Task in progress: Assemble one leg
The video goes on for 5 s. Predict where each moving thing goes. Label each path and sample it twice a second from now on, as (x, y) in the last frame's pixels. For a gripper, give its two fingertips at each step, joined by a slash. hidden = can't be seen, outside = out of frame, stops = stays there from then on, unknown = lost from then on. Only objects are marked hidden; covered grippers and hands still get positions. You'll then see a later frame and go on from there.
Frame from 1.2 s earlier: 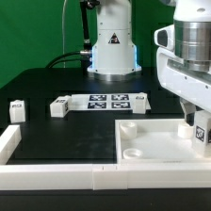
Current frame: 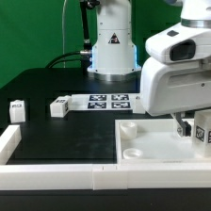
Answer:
gripper: (190, 135)/outside (201, 133)/outside (200, 131)/outside (202, 129)/outside (198, 127)/outside (193, 129)/outside (197, 134)/outside (200, 135)/outside (204, 134)/outside (196, 133)/outside (196, 132)/outside

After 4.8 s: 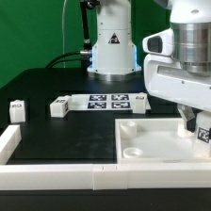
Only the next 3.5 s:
gripper: (196, 132)/outside (195, 131)/outside (188, 128)/outside (188, 134)/outside (196, 137)/outside (203, 136)/outside (202, 134)/outside (197, 132)/outside

